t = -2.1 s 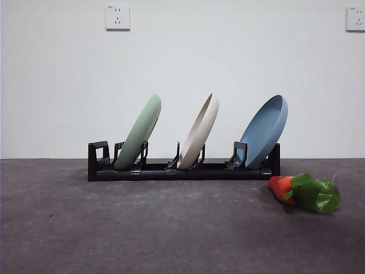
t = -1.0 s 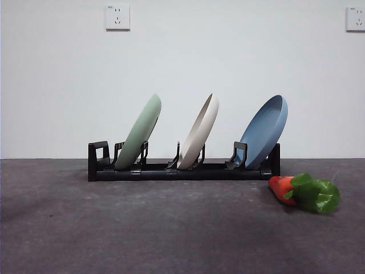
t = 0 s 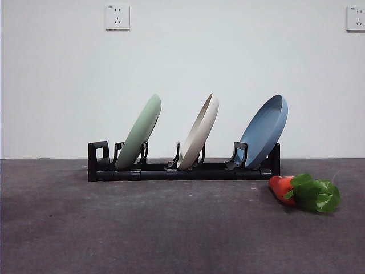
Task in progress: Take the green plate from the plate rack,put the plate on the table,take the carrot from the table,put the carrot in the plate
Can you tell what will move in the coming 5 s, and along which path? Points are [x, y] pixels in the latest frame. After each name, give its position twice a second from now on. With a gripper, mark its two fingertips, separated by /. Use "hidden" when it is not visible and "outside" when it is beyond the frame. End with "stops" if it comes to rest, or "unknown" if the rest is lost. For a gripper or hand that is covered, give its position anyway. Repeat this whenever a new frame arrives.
green plate: [139, 132] [139, 132] [139, 132] [139, 132] [139, 131] [137, 103] [134, 46] [151, 107] [174, 188] [176, 195] [176, 195]
left gripper: outside [37, 4]/[56, 0] [103, 60]/[130, 46] [138, 112]/[166, 106] [149, 111]/[159, 112] [146, 104]/[155, 106] outside [166, 93]/[172, 104] [188, 194]/[194, 210] [189, 208]/[195, 227] outside

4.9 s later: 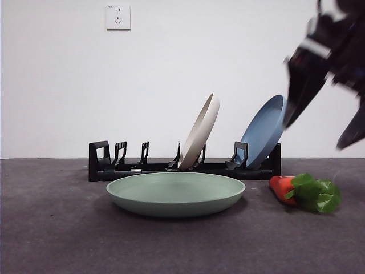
carrot with green leaves: [305, 193] [305, 192] [302, 159] [218, 148] [194, 182] [193, 188] stops
right gripper: [285, 127]/[338, 148] [270, 191]/[325, 188] [275, 165]/[311, 155] [195, 151]/[224, 144] [170, 188]/[205, 180] [174, 147]/[225, 151] [183, 83]/[241, 103] outside outside outside outside

